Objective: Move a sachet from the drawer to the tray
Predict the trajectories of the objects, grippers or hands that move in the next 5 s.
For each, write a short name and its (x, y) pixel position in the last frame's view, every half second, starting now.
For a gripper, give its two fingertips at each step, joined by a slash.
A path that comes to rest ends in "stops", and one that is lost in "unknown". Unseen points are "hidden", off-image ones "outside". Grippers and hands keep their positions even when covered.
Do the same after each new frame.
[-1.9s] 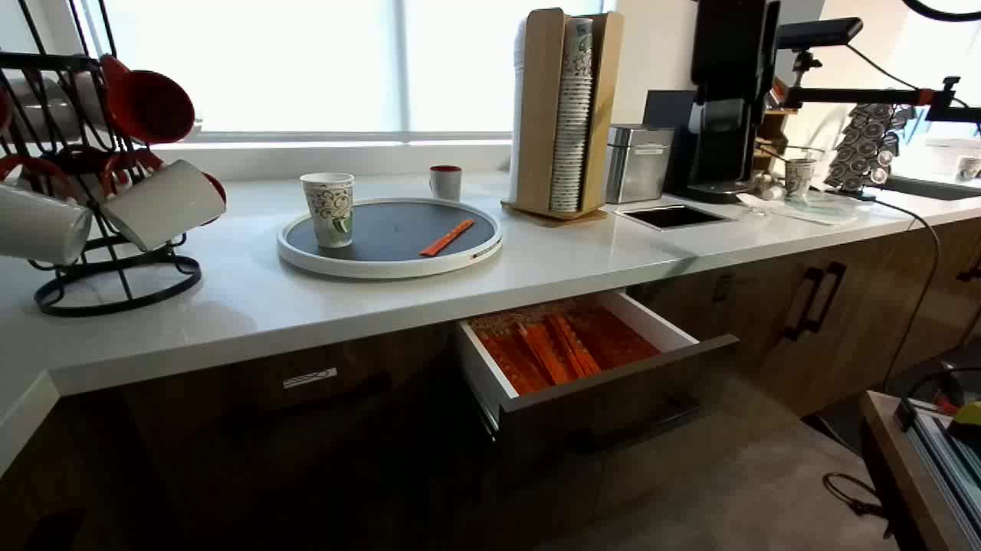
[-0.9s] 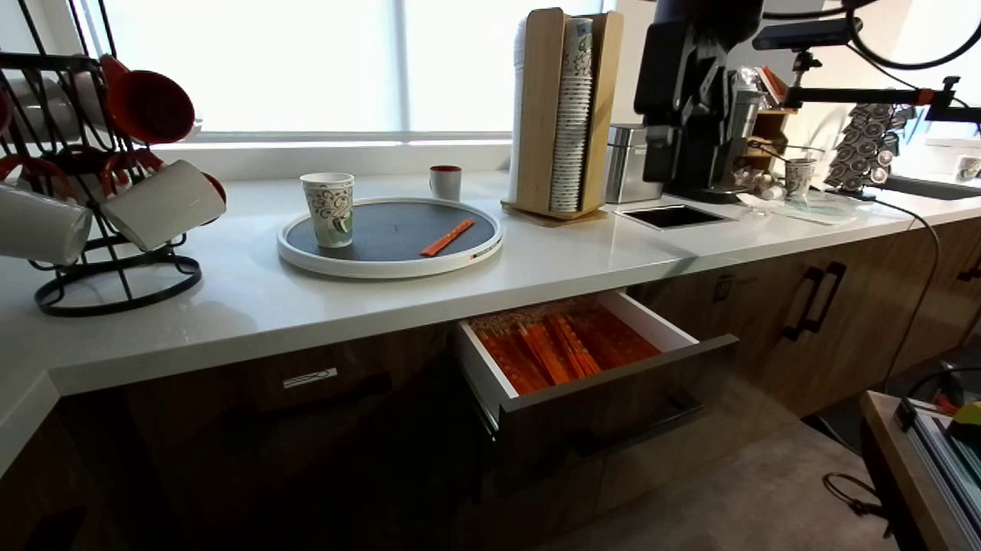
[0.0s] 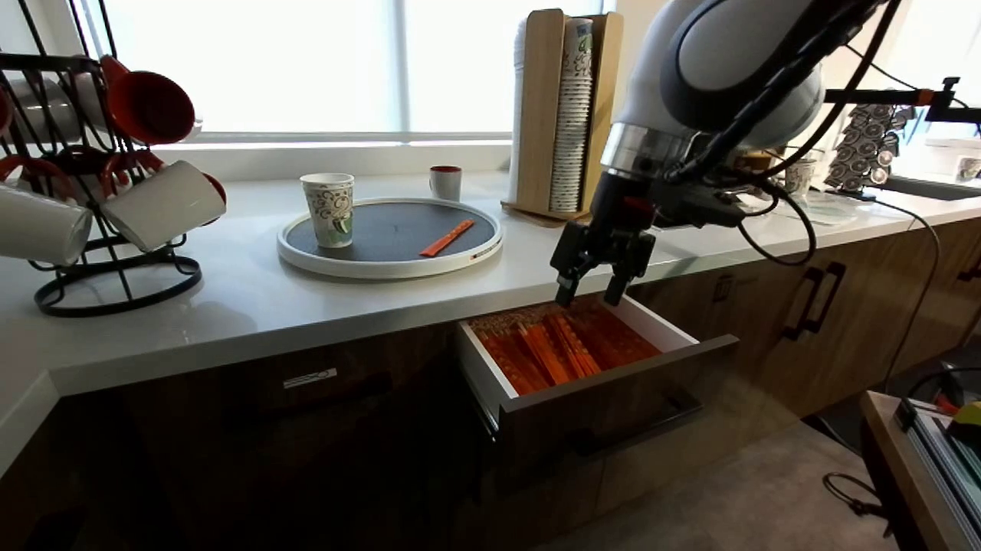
gripper: (609, 303)/(565, 306) (606, 318)/(563, 323) (587, 334)/(544, 340) (581, 355)/(541, 362) (565, 365)/(548, 368) (560, 371)/(546, 374) (564, 373)/(548, 376) (559, 372)/(558, 372) (558, 357)/(557, 357) (574, 355)/(574, 355) (579, 353)/(578, 353)

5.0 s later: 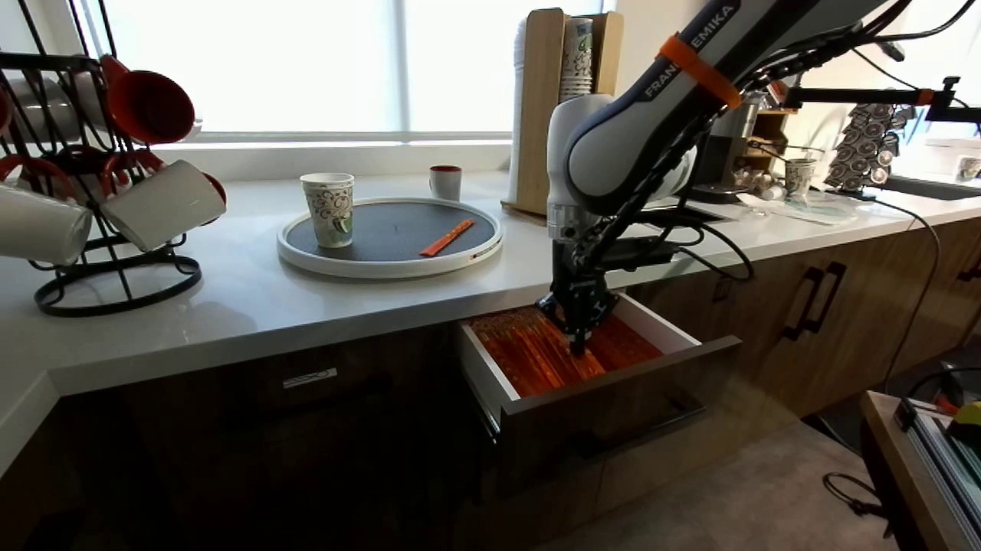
gripper: (579, 353)/(578, 353) (570, 360)/(569, 360) (566, 362)/(565, 363) (572, 350)/(544, 355) (573, 341)/(538, 346) (561, 353)/(550, 354) (561, 356)/(560, 357) (571, 361)/(557, 364) (570, 365)/(561, 367) stops

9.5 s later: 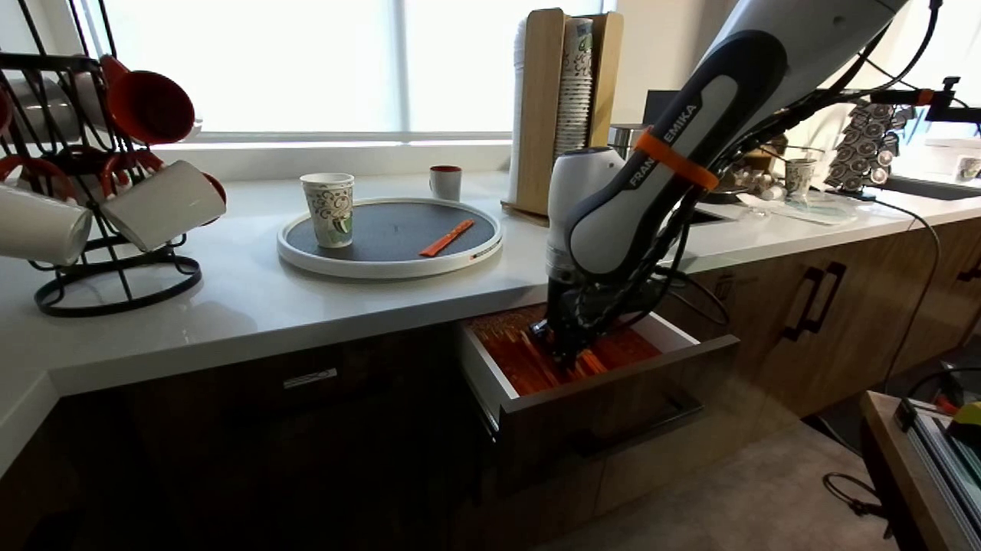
orange sachet: (563, 357) (566, 353) (569, 349) (577, 335) (589, 314) (600, 293) (541, 259) (497, 237) (464, 221) (414, 213) (415, 233)
gripper: (570, 368)/(562, 370) (566, 367)/(563, 368) (565, 350)/(562, 351) (582, 339)/(578, 340) (604, 335)/(600, 336) (615, 304)/(611, 304) (541, 258)/(537, 258) (520, 250)/(517, 250) (478, 216)/(475, 215) (425, 207)/(422, 205) (419, 231)/(417, 229)

